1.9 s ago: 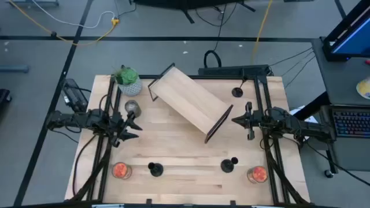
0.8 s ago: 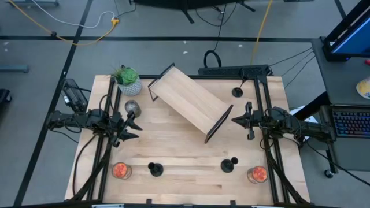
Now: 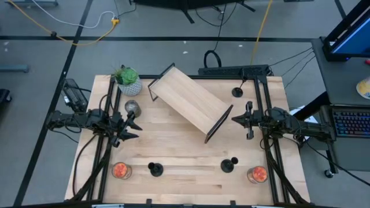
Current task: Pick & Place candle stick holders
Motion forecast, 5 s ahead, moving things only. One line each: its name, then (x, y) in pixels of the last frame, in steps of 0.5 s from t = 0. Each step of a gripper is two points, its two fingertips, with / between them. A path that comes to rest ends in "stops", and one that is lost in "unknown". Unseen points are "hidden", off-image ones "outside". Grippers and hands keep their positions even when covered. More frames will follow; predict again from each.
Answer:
robot's left gripper: (142, 131)/(139, 137) (142, 131)/(139, 137) (139, 111)/(137, 116) (141, 106)/(141, 110) (140, 108)/(143, 112) (142, 114)/(145, 117) (140, 114)/(144, 115) (136, 110)/(140, 111) (132, 104)/(137, 106) (129, 105)/(135, 106) (129, 103)/(139, 106)

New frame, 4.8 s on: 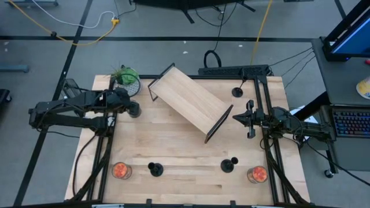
silver cylindrical candle holder: (133, 109) (133, 109) (133, 109) (133, 109) (133, 109) (132, 109) (133, 111) (137, 114) (146, 113) (157, 114) (170, 114)
robot's left gripper: (129, 104)/(138, 106) (132, 105)/(143, 109) (133, 106)/(144, 111) (133, 110)/(144, 115) (134, 111)/(143, 115) (137, 112)/(139, 113) (138, 114)/(138, 114) (141, 116)/(141, 116) (148, 115)/(148, 115) (160, 120)/(160, 120) (171, 119)/(171, 120)
robot's right gripper: (233, 117)/(233, 117) (233, 117)/(233, 117) (233, 117)/(233, 117) (233, 117)/(233, 117) (233, 117)/(233, 117) (233, 117)/(233, 117) (233, 117)/(233, 117) (233, 117)/(233, 117) (233, 117)/(233, 117) (237, 113)/(237, 113) (238, 107)/(238, 107)

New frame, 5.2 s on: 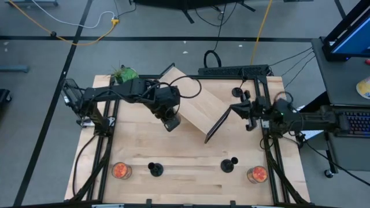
silver cylindrical candle holder: (172, 114) (173, 113) (176, 112) (177, 112) (181, 111) (183, 111) (184, 112) (184, 112) (184, 112) (182, 110) (186, 101)
robot's left gripper: (173, 119)/(173, 119) (173, 118)/(173, 118) (176, 117)/(176, 117) (176, 117)/(176, 117) (179, 117)/(179, 117) (182, 119)/(182, 119) (183, 120)/(183, 120) (184, 119)/(184, 120) (183, 118)/(184, 121) (178, 109)/(181, 114) (166, 101)/(170, 107)
robot's right gripper: (228, 106)/(228, 105) (201, 115)/(200, 106) (187, 120)/(186, 107) (178, 120)/(178, 105) (177, 121)/(177, 107) (176, 122)/(176, 108) (176, 122)/(176, 109) (176, 121)/(176, 109) (176, 121)/(176, 109) (176, 119)/(177, 107) (182, 108)/(186, 97)

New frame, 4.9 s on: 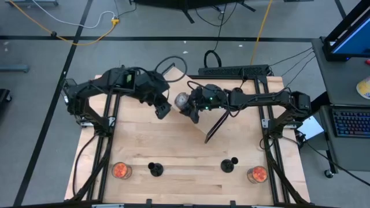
silver cylindrical candle holder: (183, 103) (195, 91) (210, 90) (212, 95) (214, 99) (214, 100) (215, 102) stops
robot's left gripper: (167, 100)/(171, 106) (164, 105)/(168, 110) (157, 106)/(161, 111) (157, 109)/(161, 113) stops
robot's right gripper: (179, 111)/(183, 99) (191, 99)/(196, 87) (204, 97)/(211, 86) (205, 103)/(210, 94) (206, 105)/(211, 96) (206, 105)/(212, 96) (206, 105)/(211, 97) (206, 108)/(211, 99) stops

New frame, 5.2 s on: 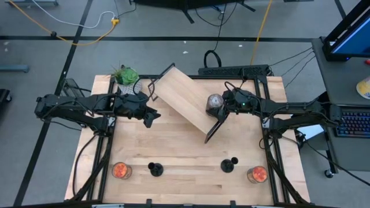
robot's right gripper: (206, 110)/(211, 100) (205, 110)/(211, 100) (205, 111)/(210, 101) (206, 111)/(210, 101) (206, 110)/(211, 99) (207, 110)/(211, 99) (208, 110)/(212, 99) (210, 107)/(213, 95) (220, 100)/(221, 87) (227, 98)/(228, 84) (228, 99)/(229, 85)

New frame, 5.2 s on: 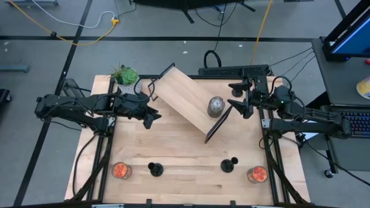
robot's left gripper: (159, 112)/(162, 116) (159, 112)/(162, 116) (159, 112)/(162, 116) (159, 112)/(162, 116) (159, 112)/(162, 116) (159, 113)/(162, 117) (157, 117)/(160, 121) (154, 118)/(157, 122) (153, 118)/(156, 122) (153, 119)/(155, 123) (146, 138)/(149, 141)
robot's right gripper: (228, 99)/(228, 85) (232, 95)/(235, 84) (239, 97)/(243, 87) (239, 101)/(244, 90) (241, 105)/(244, 95) (237, 110)/(239, 103) (232, 112)/(233, 108) (232, 111)/(232, 110) (232, 115)/(232, 115) (232, 125)/(232, 125) (232, 126)/(232, 126)

